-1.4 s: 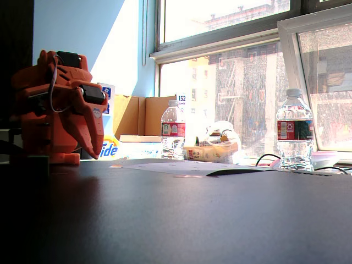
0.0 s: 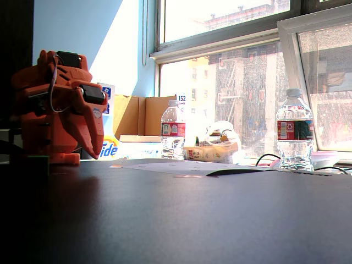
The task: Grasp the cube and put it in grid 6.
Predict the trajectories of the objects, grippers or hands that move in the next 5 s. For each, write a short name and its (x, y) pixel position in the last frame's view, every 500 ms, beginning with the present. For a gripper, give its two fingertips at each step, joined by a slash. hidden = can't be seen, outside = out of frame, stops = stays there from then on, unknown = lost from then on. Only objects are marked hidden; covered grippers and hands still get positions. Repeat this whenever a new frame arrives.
green cube: (38, 167) (38, 167) (38, 167) (38, 167) (38, 167) (38, 167) (42, 161) (53, 148) (64, 135) (113, 119) (152, 115)
orange robot gripper: (96, 158)/(98, 155) (94, 160)/(96, 156) (82, 158)/(84, 153) (68, 154)/(72, 149) (55, 153)/(59, 148) (46, 158)/(49, 154) (47, 158)/(49, 156) (55, 147)/(58, 146) (62, 136)/(67, 137) (108, 119)/(119, 122) (144, 115)/(160, 119)

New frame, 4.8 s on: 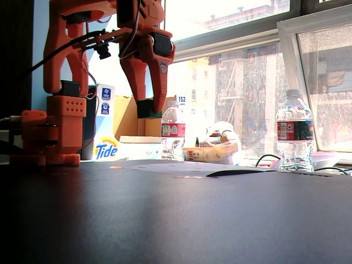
green cube: (149, 109) (157, 125) (164, 141) (169, 155) (169, 162) stops
orange robot gripper: (141, 108)/(157, 113) (149, 125)/(165, 129) (157, 141)/(173, 146) (160, 152)/(182, 157) (161, 130)/(182, 132) (148, 86)/(154, 82) (101, 113)/(103, 109) (83, 149)/(84, 145) (86, 158)/(87, 154) (89, 161)/(91, 157) (88, 164)/(89, 161)

